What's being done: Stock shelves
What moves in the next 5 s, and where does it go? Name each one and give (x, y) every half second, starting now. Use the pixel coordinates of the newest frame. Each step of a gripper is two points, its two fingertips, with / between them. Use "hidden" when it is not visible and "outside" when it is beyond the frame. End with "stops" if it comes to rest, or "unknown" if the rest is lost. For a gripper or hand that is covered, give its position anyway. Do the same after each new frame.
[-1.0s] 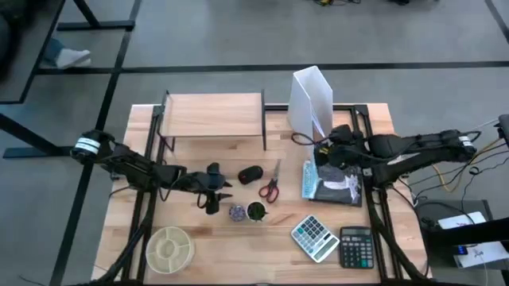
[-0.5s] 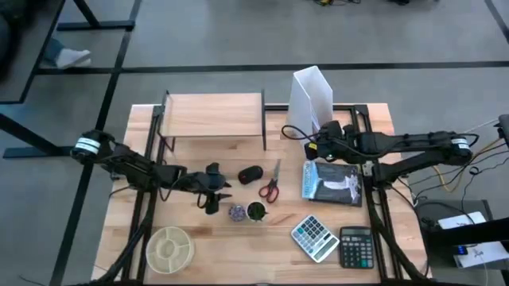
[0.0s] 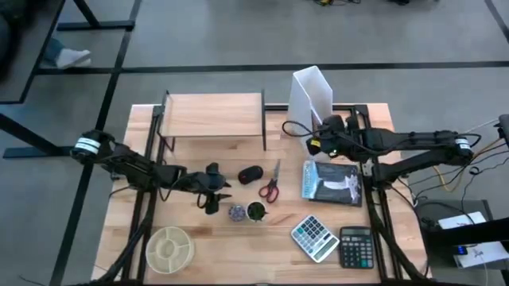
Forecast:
maroon illustrated book: (316, 127) (321, 80) (318, 109) (315, 138) (312, 167) (326, 174) (333, 178) stops
left gripper: (233, 195)/(232, 186) (233, 195)/(232, 186) (234, 193)/(233, 185) (235, 192)/(234, 183) (235, 191)/(235, 182) (235, 190)/(235, 182) (236, 190)/(236, 182) (235, 188)/(235, 178) (228, 185)/(229, 175) (212, 170)/(211, 163) (208, 173)/(208, 169)
right gripper: (319, 135)/(322, 134) (332, 94)/(335, 91) (324, 119)/(326, 116) (316, 144)/(318, 141) (309, 169)/(309, 166) (314, 179)/(315, 176) (315, 185)/(316, 182) (306, 185)/(308, 180) (293, 184)/(298, 176) (295, 180)/(297, 169) (308, 179)/(309, 172)

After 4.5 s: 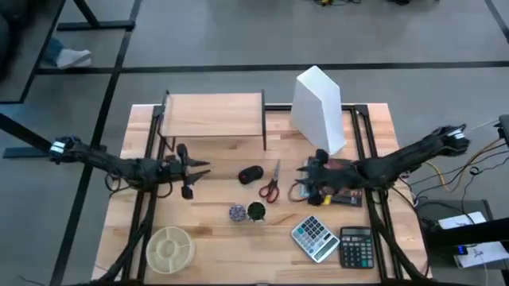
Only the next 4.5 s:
left gripper: (212, 170)/(211, 163) (208, 173)/(208, 169) (204, 176)/(204, 175) (205, 177)/(205, 176) (206, 176)/(206, 175) stops
right gripper: (295, 180)/(297, 169) (308, 179)/(309, 172) (320, 177)/(321, 175) stops

